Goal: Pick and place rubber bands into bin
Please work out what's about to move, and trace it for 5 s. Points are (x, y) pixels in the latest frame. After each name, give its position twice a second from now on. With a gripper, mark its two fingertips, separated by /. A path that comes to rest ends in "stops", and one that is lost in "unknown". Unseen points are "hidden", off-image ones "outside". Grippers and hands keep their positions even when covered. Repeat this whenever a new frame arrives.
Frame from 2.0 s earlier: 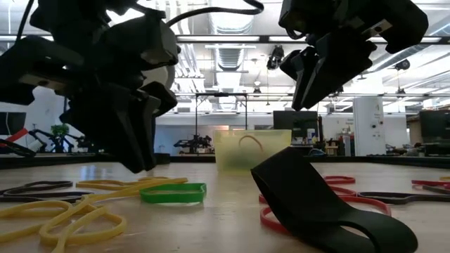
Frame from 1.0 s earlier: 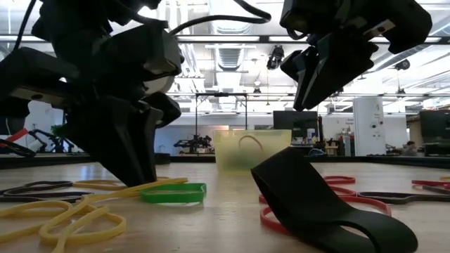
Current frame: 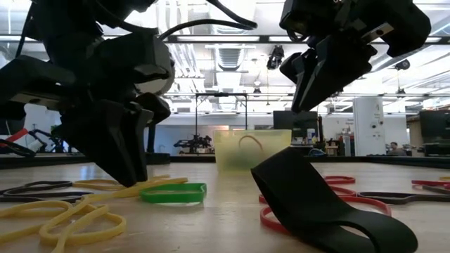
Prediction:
yellow rubber band: (122, 183) (120, 183) (120, 183) (143, 165) (179, 135) (219, 97) (238, 103) (243, 122) (246, 140) (250, 159) (250, 159)
robot's left gripper: (136, 184)/(129, 186) (133, 202)/(125, 205) (129, 216)/(129, 217) (154, 138)/(154, 138) (183, 95)/(183, 95) (219, 51)/(219, 51) (240, 64)/(240, 64) (247, 113)/(247, 113) (253, 96)/(255, 99) (237, 69)/(235, 69) (218, 76)/(212, 76)
robot's right gripper: (302, 110)/(296, 112) (299, 107)/(292, 110) (298, 107)/(293, 109) (301, 109)/(295, 111) (300, 109)/(295, 111) (306, 111)/(301, 113) (323, 106)/(316, 109) (323, 107)/(316, 109) (329, 115)/(322, 118) (343, 157)/(336, 156) (331, 167)/(326, 165)

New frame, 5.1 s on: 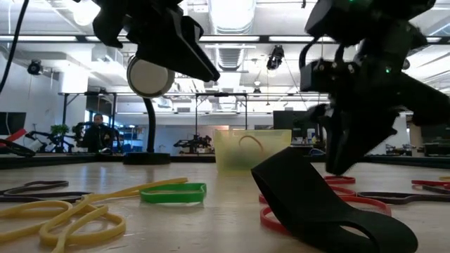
red rubber band: (336, 186) (337, 186) (321, 169) (264, 118) (252, 110) hidden hidden hidden hidden hidden hidden
robot's left gripper: (216, 78)/(210, 79) (210, 87)/(204, 89) (204, 97)/(196, 101) (188, 113)/(179, 117) (166, 136)/(156, 139) (148, 146)/(134, 147) (105, 148)/(77, 142) (100, 172)/(70, 171) (87, 187)/(55, 189) (80, 197)/(47, 209) (47, 217)/(46, 217)
robot's right gripper: (335, 176)/(330, 174) (346, 192)/(345, 192) (305, 144)/(305, 144) (257, 81)/(257, 81) (248, 78)/(248, 78) (253, 115)/(253, 115) (252, 112)/(248, 114) (264, 108)/(256, 111) (288, 107)/(280, 110) (320, 128)/(313, 128) (356, 148)/(349, 147)

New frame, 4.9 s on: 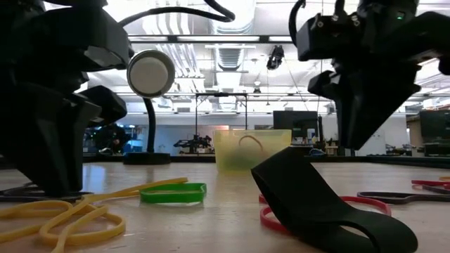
thin black rubber band: (44, 192) (65, 184) (135, 155) (202, 127) (231, 124) hidden hidden hidden hidden hidden hidden
robot's left gripper: (53, 213)/(45, 215) (101, 188)/(101, 188) (170, 119)/(170, 119) (220, 77)/(220, 77) (240, 72)/(240, 72) (239, 114)/(239, 114) (241, 118)/(243, 122) (231, 100)/(231, 103) (227, 102)/(227, 105) (219, 114)/(219, 117) (217, 116)/(216, 120)
robot's right gripper: (352, 149)/(346, 148) (352, 119)/(346, 119) (347, 105)/(342, 104) (349, 111)/(344, 111) (350, 114)/(346, 113) (351, 116)/(346, 115) (360, 131)/(356, 130) (437, 163)/(428, 161) (428, 178)/(420, 176) (411, 178)/(404, 175) (411, 179)/(404, 177)

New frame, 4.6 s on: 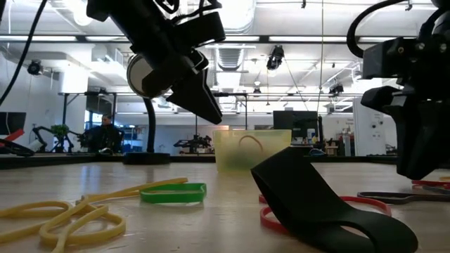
red rubber band: (434, 184) (434, 184) (434, 184) (434, 184) (400, 165) (354, 133) (279, 79) (264, 118) (261, 120) (255, 111) hidden
robot's left gripper: (217, 116)/(217, 120) (217, 117)/(216, 121) (216, 117)/(215, 121) (216, 117)/(216, 121) (216, 117)/(216, 121) (216, 117)/(216, 121) (216, 117)/(216, 121) (212, 119)/(211, 123) (155, 135)/(151, 140) (132, 105)/(128, 106) (128, 108)/(124, 108)
robot's right gripper: (410, 178)/(403, 176) (413, 181)/(406, 178) (422, 189)/(415, 186) (446, 204)/(439, 202) (399, 175)/(399, 175) (320, 82)/(320, 82) (272, 37)/(272, 37) (256, 90)/(256, 90) (253, 96)/(253, 96) (245, 80)/(245, 80) (242, 84)/(242, 84)

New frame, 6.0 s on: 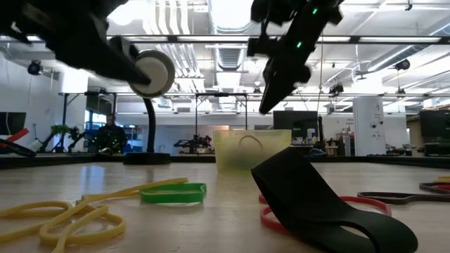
yellow rubber band: (114, 203) (114, 203) (114, 203) (114, 203) (115, 203) (118, 195) (145, 130) (188, 95) (229, 106) (240, 131) (245, 154)
robot's left gripper: (147, 84)/(141, 81) (172, 121)/(159, 122) (151, 150)/(139, 146) (141, 178)/(127, 177) (133, 194)/(119, 195) (130, 190)/(130, 190) (159, 89)/(159, 89) (199, 36)/(199, 36) (229, 69)/(229, 69) (239, 108)/(239, 108) (242, 107)/(245, 108)
robot's right gripper: (262, 115)/(261, 113) (312, 102)/(302, 104) (342, 115)/(333, 114) (339, 117)/(332, 116) (337, 116)/(332, 115) (336, 115)/(331, 114) (336, 115)/(331, 115) (335, 115)/(330, 114) (335, 115)/(330, 114) (336, 118)/(331, 117) (337, 120)/(332, 119)

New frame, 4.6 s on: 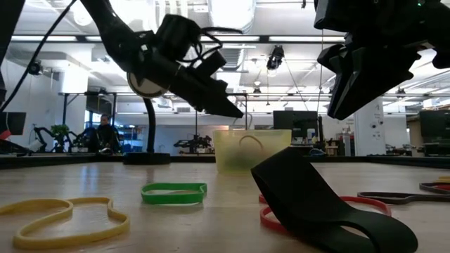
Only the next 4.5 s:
yellow rubber band: (241, 136) (246, 158) stops
yellow rubber band: (446, 179) (446, 179) (446, 179) (446, 179) (445, 179) (445, 179) (441, 177) (427, 166) (372, 124) (303, 72)
robot's left gripper: (238, 114)/(238, 114) (244, 106)/(247, 106) (212, 101)/(203, 99) (194, 100)/(182, 97) (186, 116)/(174, 115) (185, 117)/(173, 116) (184, 119)/(171, 118) (184, 118)/(172, 117) (187, 115)/(175, 114) (191, 110)/(180, 108)
robot's right gripper: (336, 118)/(332, 117) (336, 122)/(331, 121) (320, 111)/(313, 111) (424, 164)/(416, 163) outside outside outside outside (354, 108)/(354, 108) (283, 62)/(283, 62)

